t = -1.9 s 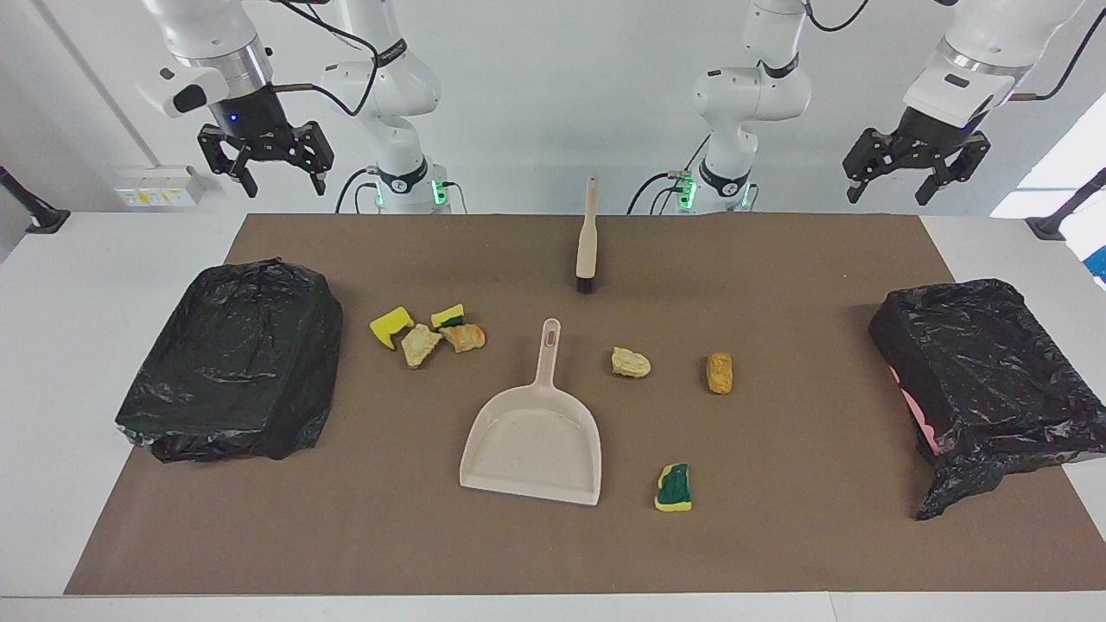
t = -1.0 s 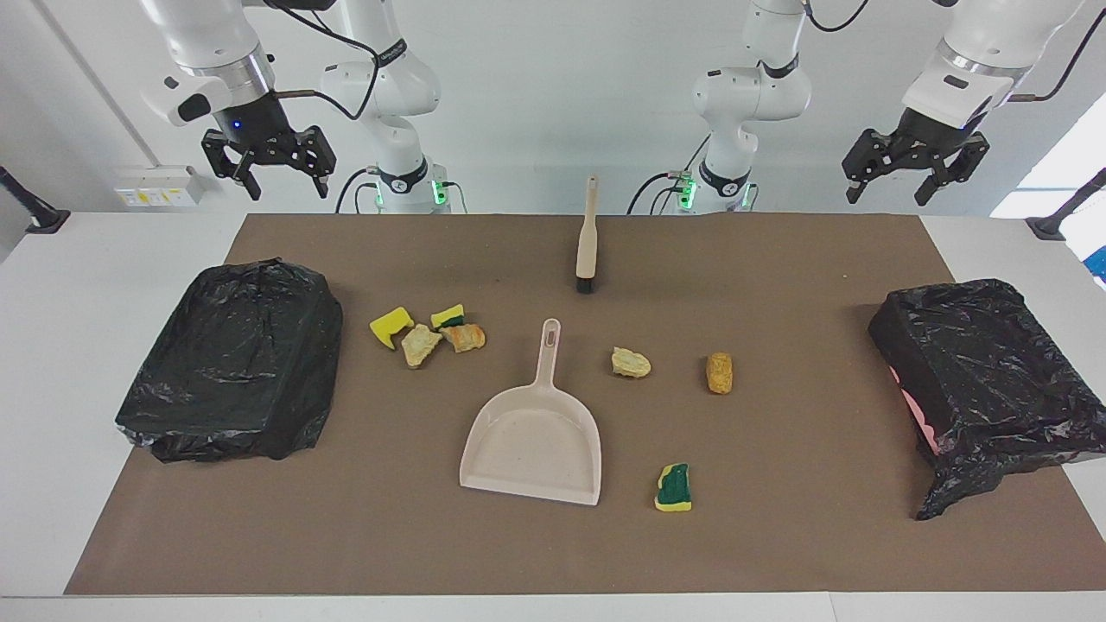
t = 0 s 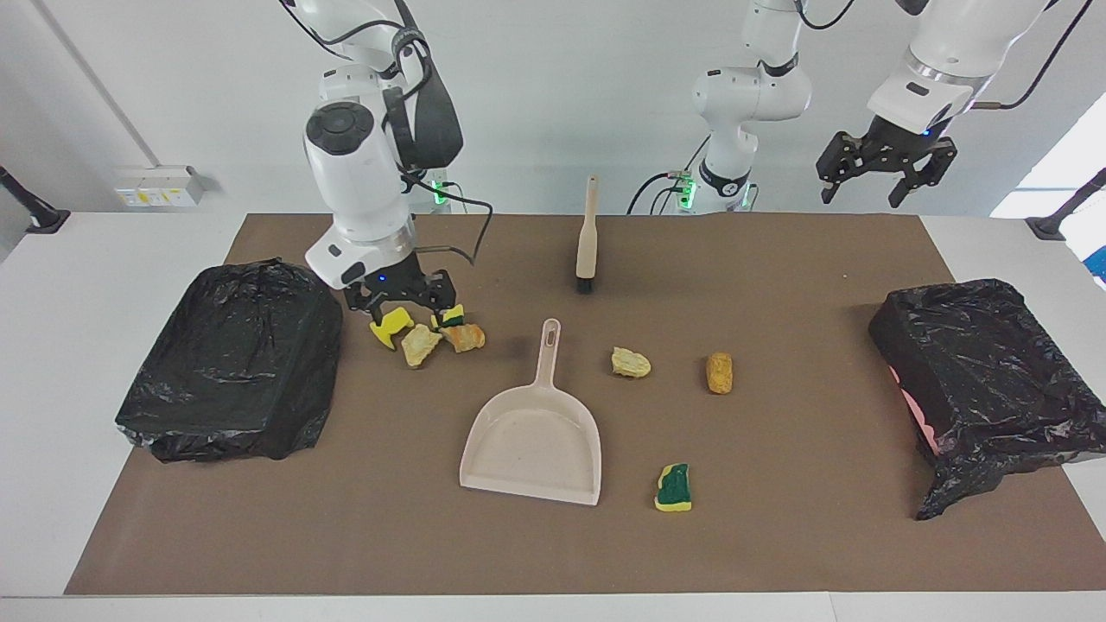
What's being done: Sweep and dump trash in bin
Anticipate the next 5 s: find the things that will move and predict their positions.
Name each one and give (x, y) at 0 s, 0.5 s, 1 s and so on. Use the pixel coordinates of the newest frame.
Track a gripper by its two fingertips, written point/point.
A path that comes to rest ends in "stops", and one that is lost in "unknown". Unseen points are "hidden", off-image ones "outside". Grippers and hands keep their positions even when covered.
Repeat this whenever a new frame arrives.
beige dustpan: (532, 432) (532, 432) (532, 432) (534, 432) (547, 429) (556, 426) (541, 421) (533, 406) (548, 387) (553, 381) (560, 381)
beige hand brush with black bristles: (588, 238) (588, 238) (588, 238) (588, 238) (588, 238) (588, 238) (588, 238) (586, 239) (603, 247) (666, 268) (747, 317)
robot's left gripper: (829, 199)/(891, 202) (744, 206)/(802, 212) (670, 203)/(722, 212) (626, 196)/(672, 204) (594, 187)/(635, 196) (580, 186)/(618, 195) (573, 199)/(611, 207) (583, 205)/(599, 208) (588, 204)/(600, 206) (651, 223)/(664, 222) (733, 272)/(745, 269)
robot's right gripper: (384, 323)/(440, 322) (446, 353)/(498, 355) (513, 366)/(562, 368) (526, 365)/(569, 366) (540, 362)/(556, 362) (530, 362)/(546, 356) (481, 372)/(494, 361) (461, 377)/(469, 362) (491, 356)/(497, 342) (482, 360)/(488, 346) (492, 364)/(497, 350)

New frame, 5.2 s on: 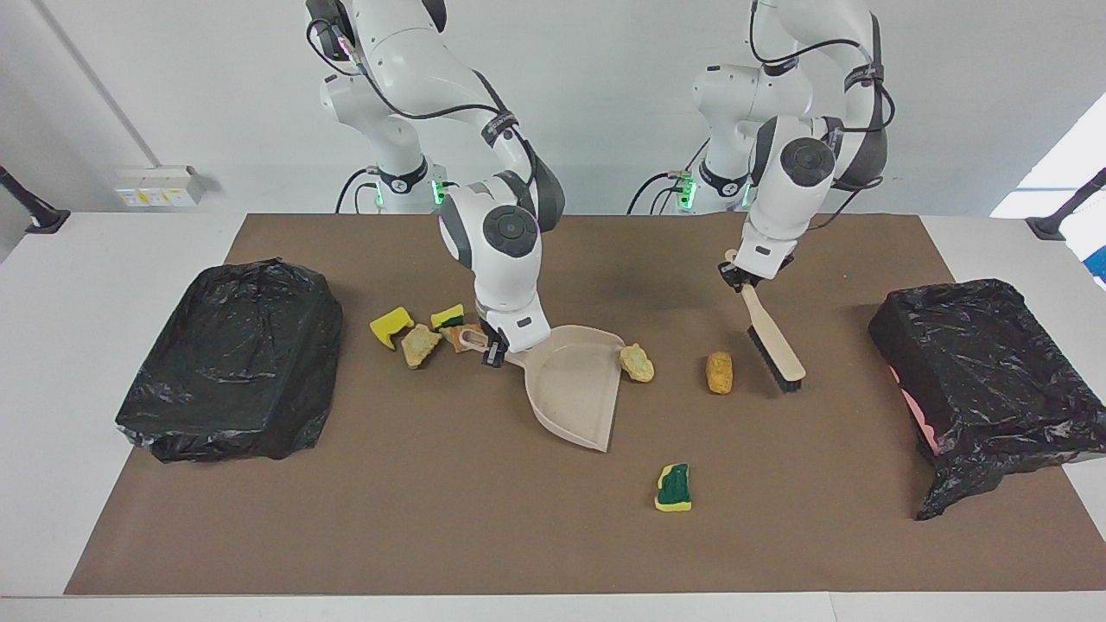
beige hand brush with black bristles: (769, 333) (725, 343) (648, 334) (625, 338) (703, 387) (757, 453) (737, 481) (704, 464) (665, 426) (617, 387) (642, 383)
pale yellow food chunk: (636, 363) (643, 370) (602, 371) (587, 370) (584, 373) (584, 373) (586, 373) (587, 375) (586, 376) (579, 367) (580, 367)
golden brown nugget: (719, 371) (711, 371) (631, 372) (608, 376) (608, 380) (608, 380) (608, 380) (608, 382) (608, 383) (603, 365) (608, 367)
large green and yellow sponge piece: (674, 487) (674, 487) (674, 487) (674, 487) (674, 487) (674, 487) (674, 487) (666, 483) (633, 446) (587, 404) (581, 402)
robot's left gripper: (737, 289)/(749, 286) (700, 300)/(712, 298) (631, 290)/(643, 290) (612, 290)/(625, 291) (693, 333)/(707, 335) (750, 395)/(765, 398) (736, 423)/(751, 426) (715, 407)/(730, 410) (680, 371)/(694, 375) (633, 333)/(645, 338) (640, 325)/(654, 329)

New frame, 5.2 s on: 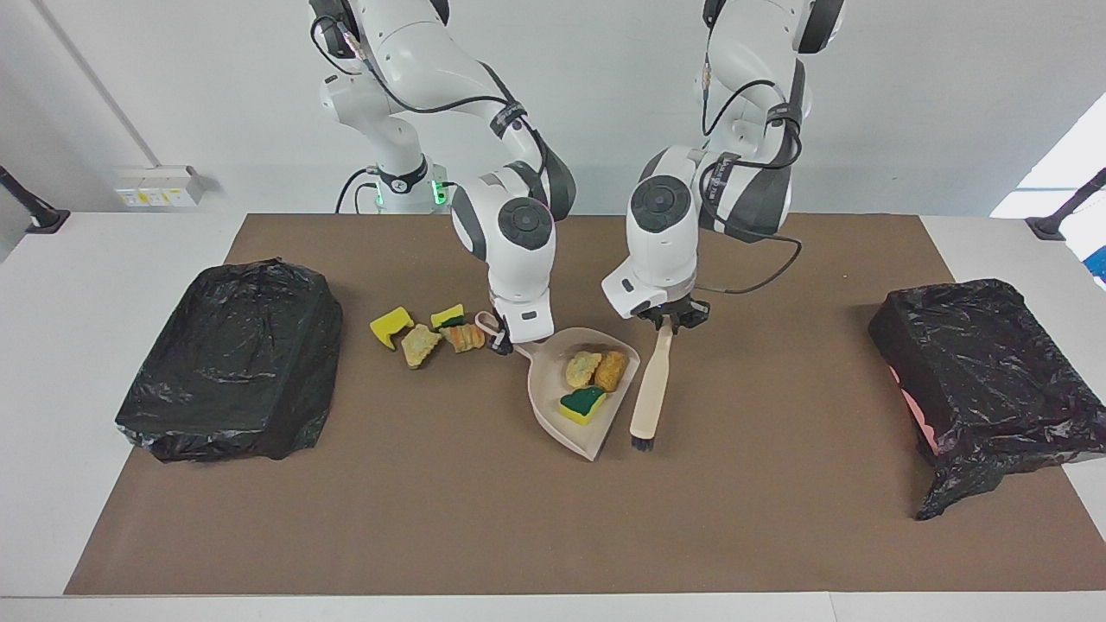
beige dustpan: (570, 382) (542, 393) (403, 395) (243, 365) (184, 349) (156, 342) (156, 315) (188, 294) (293, 341) (406, 398) (509, 450)
beige hand brush with black bristles: (655, 384) (716, 350) (672, 290) (599, 245) (589, 236) stops
pale yellow food chunk: (581, 368) (552, 375) (419, 377) (263, 346) (215, 330) (220, 325) (248, 329) hidden (251, 332) stops
golden brown nugget: (610, 370) (582, 377) (452, 379) (296, 348) (250, 326) (259, 310) (286, 304) stops
large green and yellow sponge piece: (582, 404) (550, 415) (410, 420) (253, 387) (216, 370) (214, 358) (245, 358) (261, 359) hidden hidden (261, 359)
robot's left gripper: (658, 328)/(672, 330) (703, 296)/(717, 296) (658, 245)/(671, 244) (585, 210)/(597, 209) (576, 198)/(586, 198) (574, 198)/(585, 198) (573, 208)/(602, 206) (587, 234)/(628, 232) (669, 258)/(721, 263) (777, 228)/(841, 231) (849, 221)/(915, 224)
robot's right gripper: (507, 350)/(515, 337) (473, 355)/(483, 342) (335, 351)/(348, 337) (168, 332)/(182, 317) (65, 319)/(73, 303) (59, 347)/(59, 329) (53, 311)/(50, 292) (67, 249)/(75, 232) (205, 279)/(224, 268) (385, 324)/(404, 319) (486, 374)/(504, 372)

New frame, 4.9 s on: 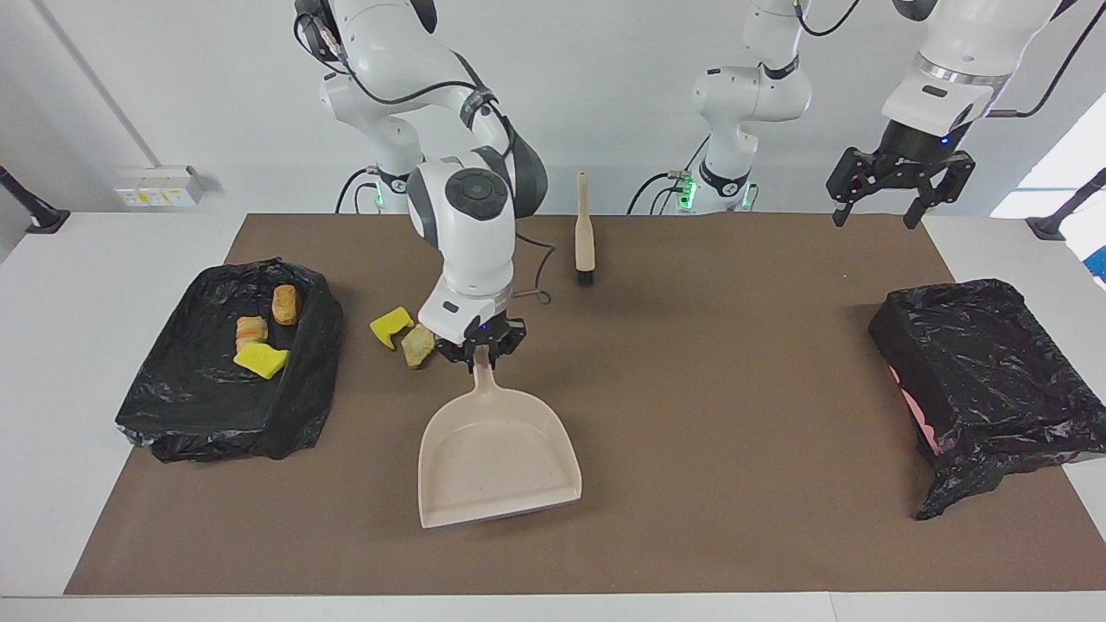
beige dustpan: (498, 444) (568, 456) (587, 453) stops
robot's left gripper: (840, 222)/(905, 223) (874, 209)/(940, 212) (869, 205)/(934, 208) (867, 204)/(933, 207) (864, 208)/(930, 212) (844, 248)/(910, 254) (759, 318)/(821, 325) (649, 379)/(706, 382) (586, 389)/(639, 390) (564, 404)/(612, 404) (570, 401)/(602, 401)
robot's right gripper: (469, 368)/(487, 365) (574, 383)/(591, 382) (580, 381)/(597, 381) (562, 380)/(601, 380) (517, 353)/(571, 353) (383, 335)/(442, 335) (278, 263)/(342, 271) (237, 212)/(300, 223) (235, 213)/(294, 222) (246, 206)/(308, 211) (293, 226)/(352, 227)

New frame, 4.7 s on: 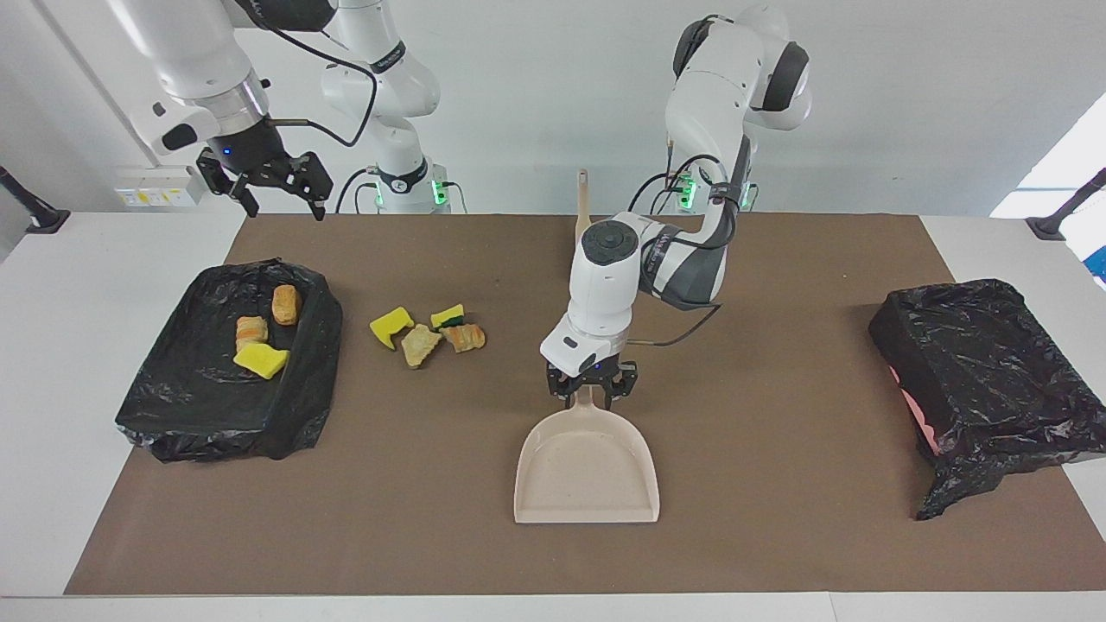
beige dustpan: (586, 453) (586, 453) (593, 460) (622, 445) (651, 427) (649, 406) (654, 387) (655, 374) (652, 363) (649, 361) (635, 356)
beige hand brush with black bristles: (584, 233) (584, 233) (584, 233) (584, 233) (584, 233) (584, 233) (584, 233) (584, 233) (584, 236) (577, 245) (512, 263)
robot's left gripper: (567, 405)/(606, 405) (568, 398)/(597, 398) (589, 401)/(606, 402) (647, 384)/(663, 391) (691, 379)/(702, 391) (694, 372)/(701, 387) (705, 360)/(710, 374) (706, 352)/(710, 366) (701, 340)/(704, 354) (701, 340)/(704, 354) (683, 334)/(687, 348)
robot's right gripper: (257, 212)/(319, 216) (314, 244)/(371, 244) (341, 244)/(394, 243) (379, 243)/(429, 242) (431, 225)/(478, 223) (541, 204)/(583, 206) (567, 218)/(606, 222) (569, 206)/(604, 210) (582, 204)/(595, 206) (588, 213)/(599, 214) (520, 223)/(531, 225)

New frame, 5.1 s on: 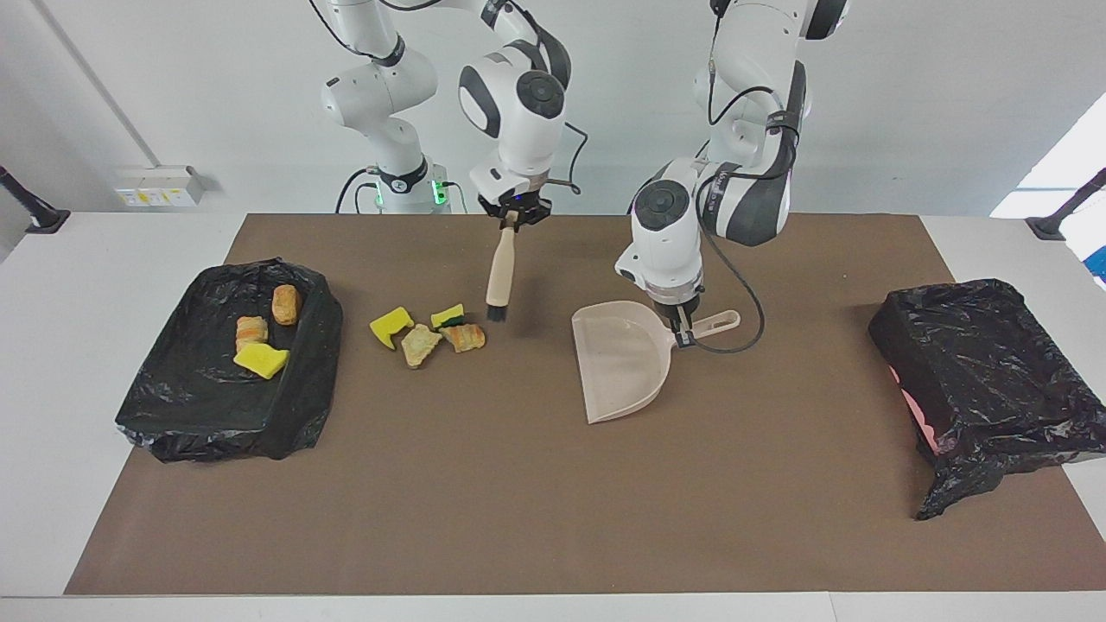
beige dustpan: (633, 356) (611, 350) (594, 335) (585, 325) (590, 332) (605, 340) (630, 346) (639, 344) stops
beige hand brush with black bristles: (503, 266) (385, 308) (371, 313) (448, 318) (520, 311) (529, 293) (503, 281) (506, 304) (544, 301) (588, 292) (596, 287)
notched yellow sponge piece: (391, 325) (391, 325) (392, 320) (459, 313) (543, 322) (568, 331) (551, 336) (552, 337) (570, 333) (594, 333) (601, 332)
small yellow and green sponge piece: (448, 316) (448, 316) (448, 316) (490, 306) (557, 308) (602, 315) (627, 321) (636, 320) stops
pale yellow food wedge: (420, 346) (420, 346) (420, 346) (478, 346) (550, 356) (596, 366) (620, 373) stops
orange striped croissant piece: (463, 337) (463, 337) (463, 337) (512, 334) (572, 335) (614, 339) (637, 344) stops
robot's left gripper: (679, 332)/(683, 346) (659, 323)/(663, 336) (640, 309)/(644, 321) (629, 305)/(632, 317) (631, 307)/(634, 319) (651, 320)/(655, 332) (686, 331)/(690, 344) stops
robot's right gripper: (499, 228)/(511, 231) (377, 265)/(390, 266) (361, 261)/(374, 262) (438, 275)/(450, 275) (524, 275)/(535, 273) (527, 253)/(538, 250) (494, 216)/(506, 214) (491, 265)/(502, 264) (537, 265)/(548, 262) (587, 248)/(598, 246) (590, 242)/(602, 239)

